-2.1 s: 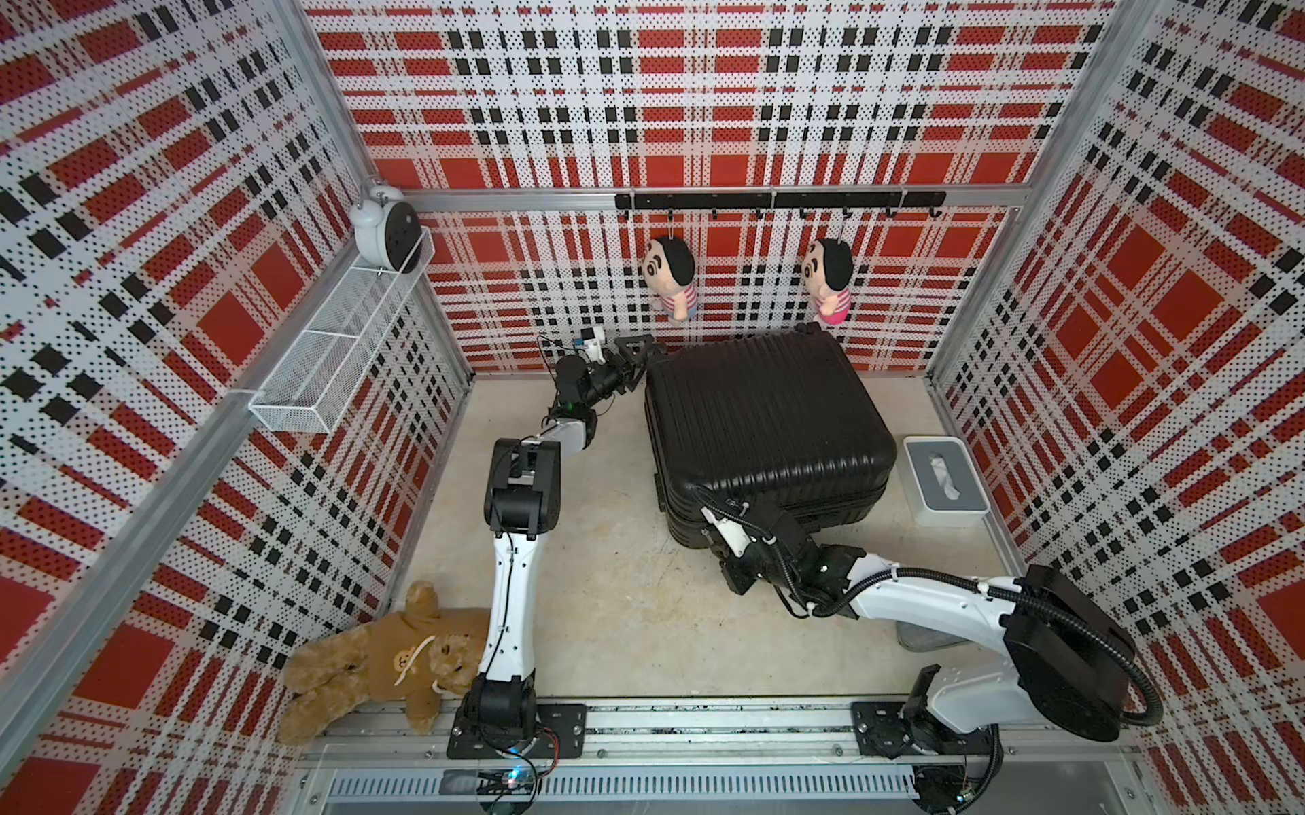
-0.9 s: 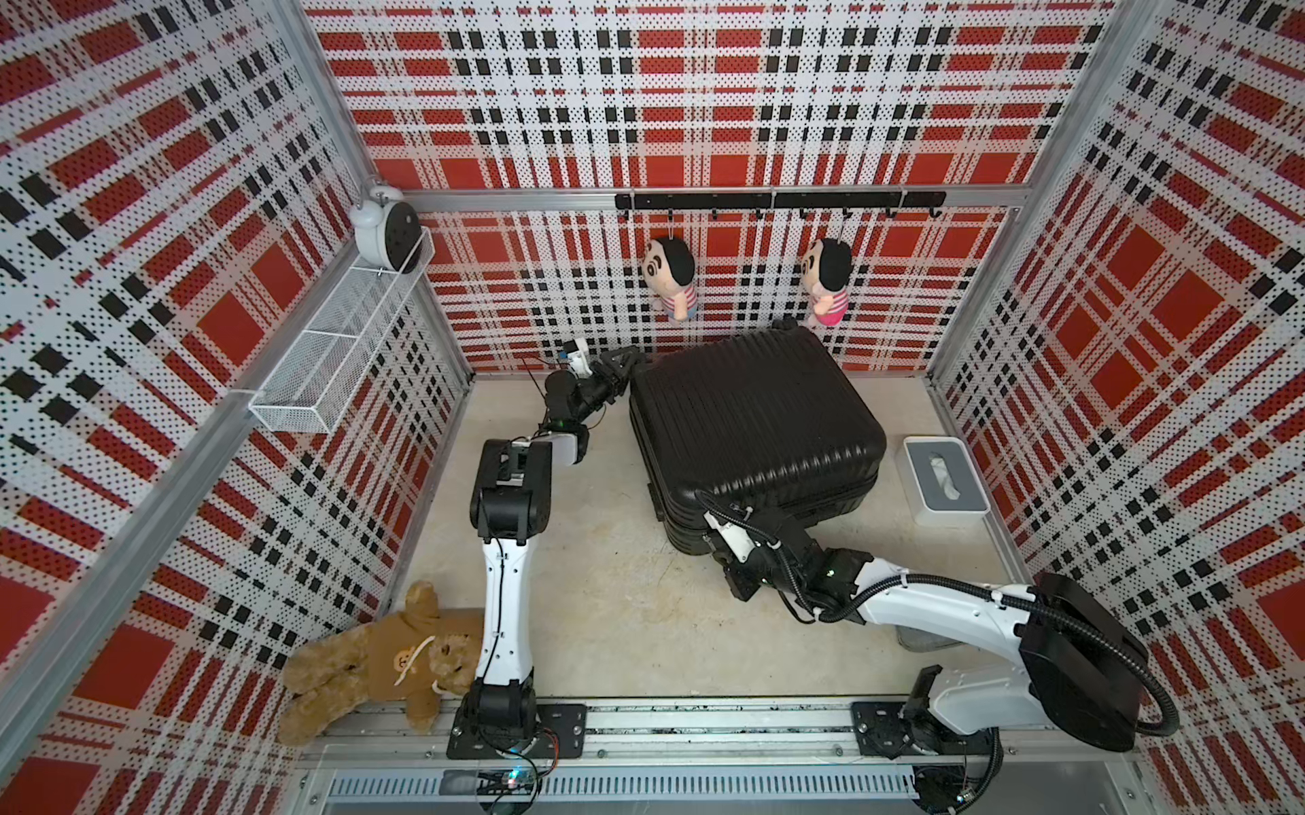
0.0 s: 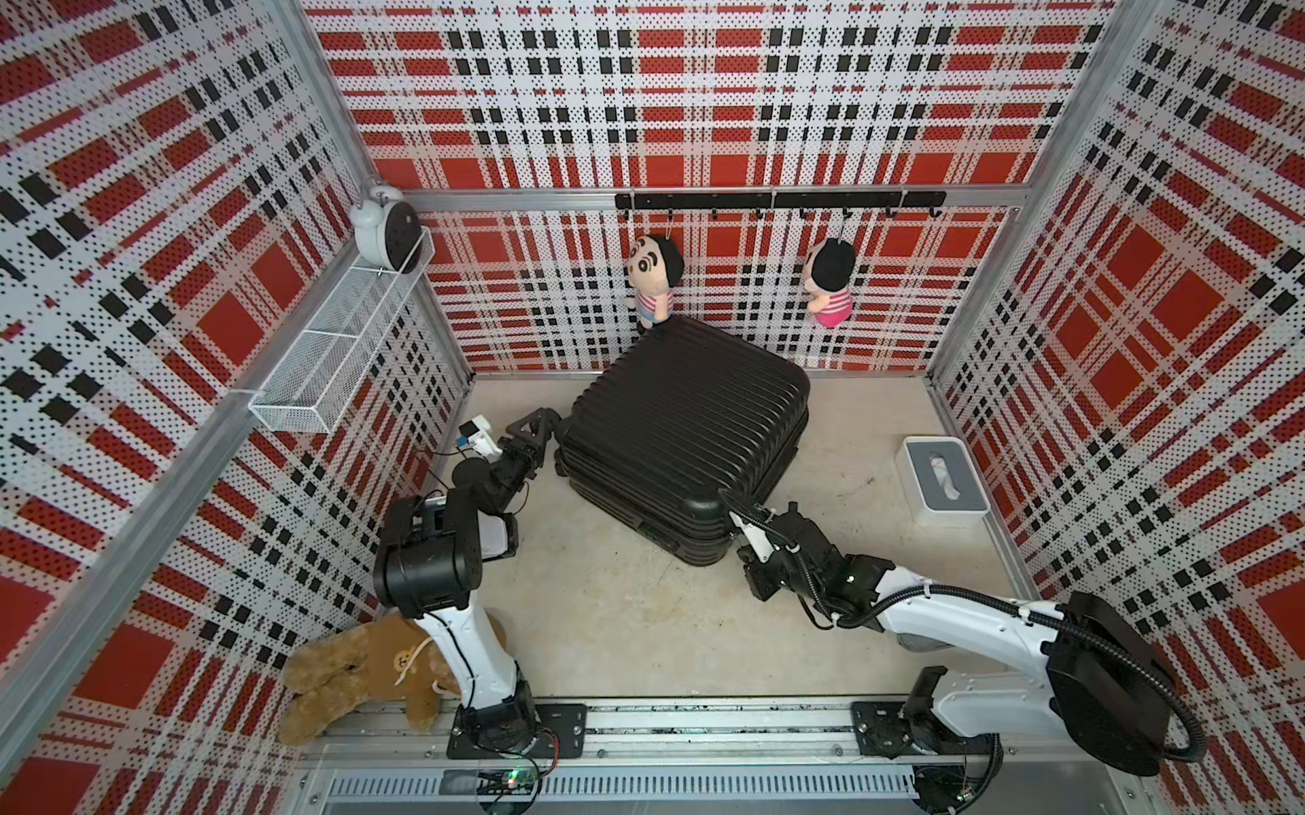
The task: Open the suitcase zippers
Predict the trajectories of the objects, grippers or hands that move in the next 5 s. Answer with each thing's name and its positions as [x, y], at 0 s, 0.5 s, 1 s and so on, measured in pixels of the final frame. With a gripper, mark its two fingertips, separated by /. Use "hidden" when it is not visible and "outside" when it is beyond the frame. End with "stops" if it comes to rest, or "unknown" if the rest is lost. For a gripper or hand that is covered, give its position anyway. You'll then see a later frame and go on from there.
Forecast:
black hard-shell suitcase: [683, 436] [681, 436] [683, 436] [685, 436] [690, 436] [703, 436] [727, 436] [741, 436] stops
robot's left gripper: [547, 426]/[546, 412] [547, 461]/[554, 443] [555, 477]/[565, 459] [557, 479]/[568, 462] [558, 480]/[570, 464] [572, 489]/[585, 473] [620, 508]/[635, 495] [651, 519]/[667, 510] [685, 535]/[691, 532] [672, 540]/[684, 535] [639, 538]/[658, 527]
robot's right gripper: [741, 552]/[743, 550] [771, 539]/[773, 538] [782, 535]/[784, 534] [783, 544]/[785, 543] [764, 558]/[766, 556] [748, 554]/[750, 552] [751, 548]/[753, 547] [760, 549]/[762, 548] [761, 552]/[763, 550] [749, 558]/[751, 556] [746, 558]/[748, 556]

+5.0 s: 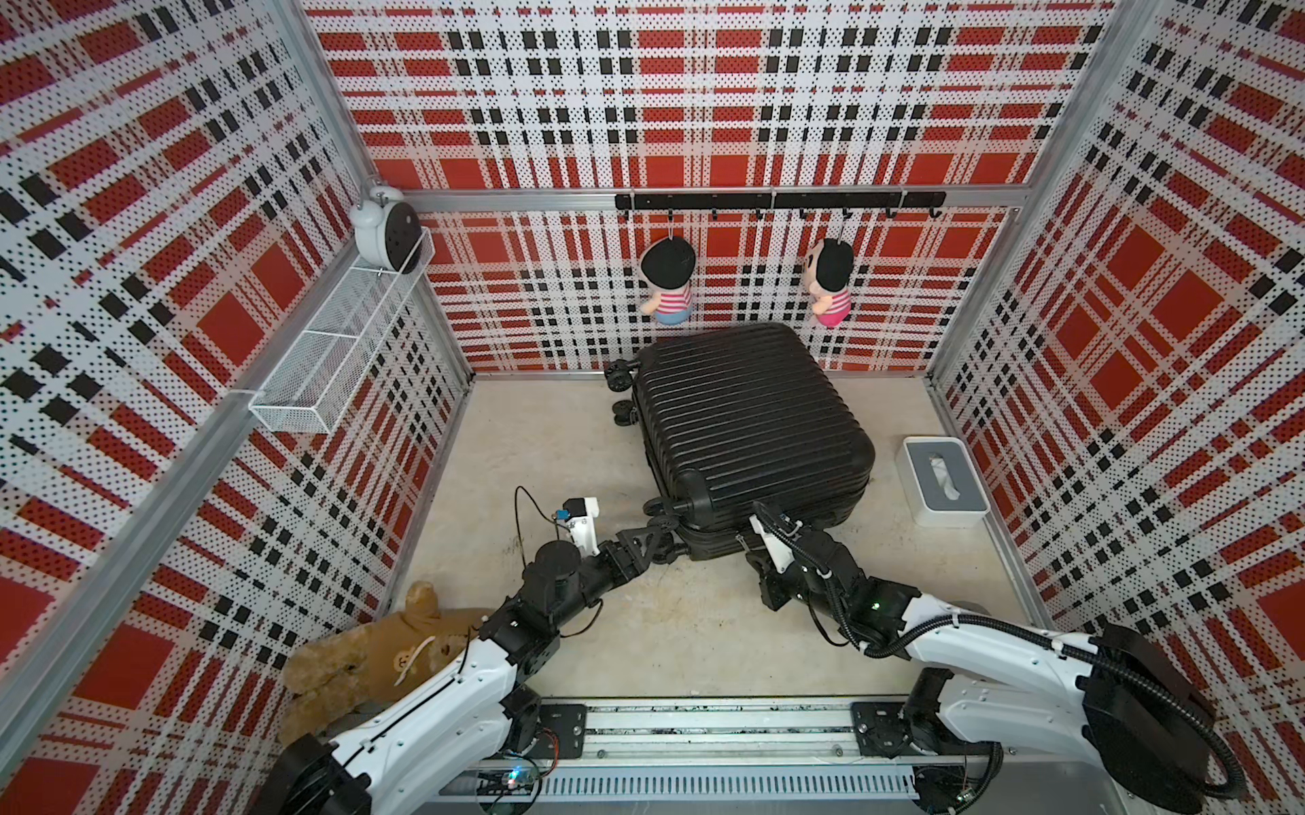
robot's left gripper: [637, 539]/[657, 527] [619, 530]/[636, 516] [628, 523]/[644, 510] [642, 531]/[659, 519] [640, 533]/[657, 521] [626, 554]/[642, 541] [640, 557]/[654, 546] [641, 559]/[654, 549] [615, 544]/[631, 531] [574, 493]/[606, 470] [601, 439]/[638, 418]
robot's right gripper: [746, 558]/[748, 556] [741, 557]/[743, 555] [739, 557]/[741, 556] [731, 558]/[733, 557] [705, 560]/[707, 559] [687, 557]/[689, 555] [671, 548]/[673, 546] [652, 543]/[657, 540] [665, 548]/[708, 518] [757, 481]/[802, 476] [866, 450]/[894, 470]

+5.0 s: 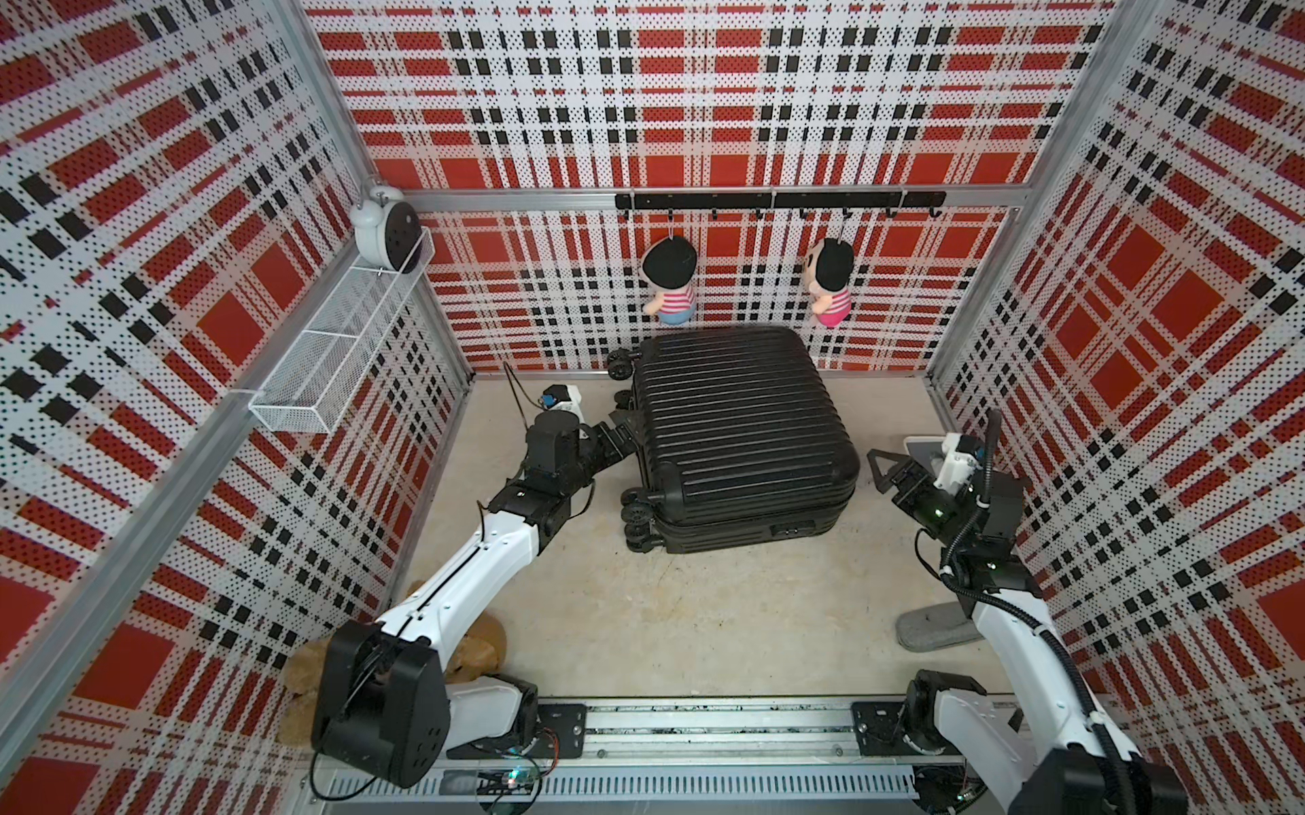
black hard-shell suitcase: [736, 438] [735, 438] [732, 438] [729, 436] [723, 427] [712, 416] [701, 412] [693, 412] [685, 412] [670, 414] [655, 417]
robot's left gripper: [602, 435]/[640, 415] [619, 416]/[657, 398] [624, 416]/[662, 399] [627, 414]/[663, 397] [607, 418]/[643, 400] [547, 444]/[583, 420] [514, 447]/[551, 421] [510, 451]/[545, 422] [493, 450]/[528, 419] [495, 456]/[528, 425] [483, 473]/[513, 438]
robot's right gripper: [871, 452]/[895, 474] [863, 452]/[864, 477] [851, 444]/[846, 471] [842, 440]/[831, 468] [822, 423]/[812, 443] [744, 417]/[752, 420] [652, 417]/[671, 404] [621, 431]/[646, 408] [585, 441]/[614, 409] [574, 443]/[608, 409] [574, 467]/[612, 433]

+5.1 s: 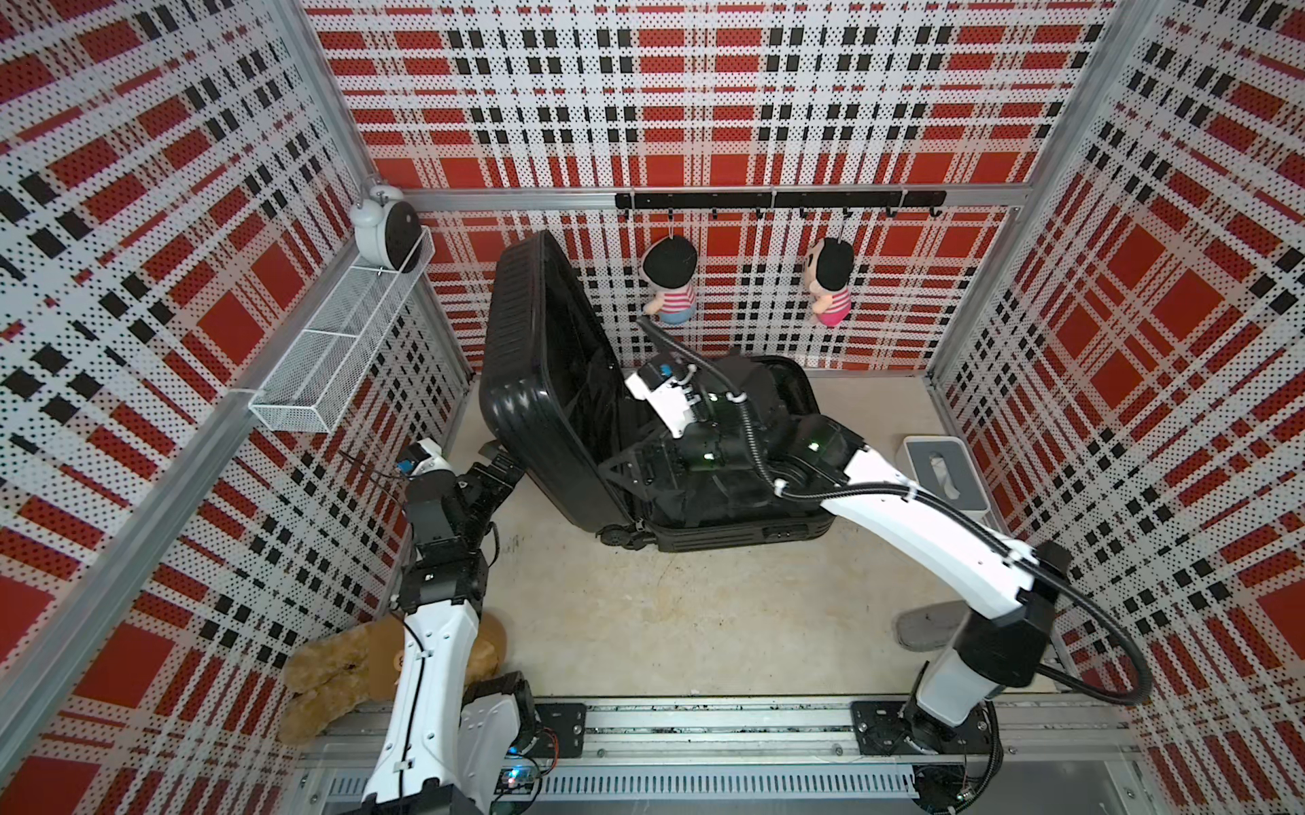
black hard-shell suitcase: [652, 418] [651, 419] [649, 420] [627, 417] [604, 416] [578, 427] [573, 430] [573, 430] [570, 430] [565, 430] [577, 431]
robot's left gripper: [481, 474]/[512, 438] [479, 475]/[509, 439] [470, 476]/[502, 439] [451, 484]/[484, 445] [431, 489]/[468, 448] [366, 476]/[419, 431] [425, 467]/[469, 434] [566, 423]/[616, 405] [516, 474]/[570, 459] [503, 473]/[558, 465] [508, 459]/[561, 454]
robot's right gripper: [604, 464]/[642, 432] [820, 441]/[855, 458] [806, 455]/[830, 471] [781, 452]/[806, 464] [761, 461]/[788, 471] [761, 464]/[792, 471] [810, 449]/[854, 454] [838, 466]/[886, 471] [860, 472]/[914, 479] stops

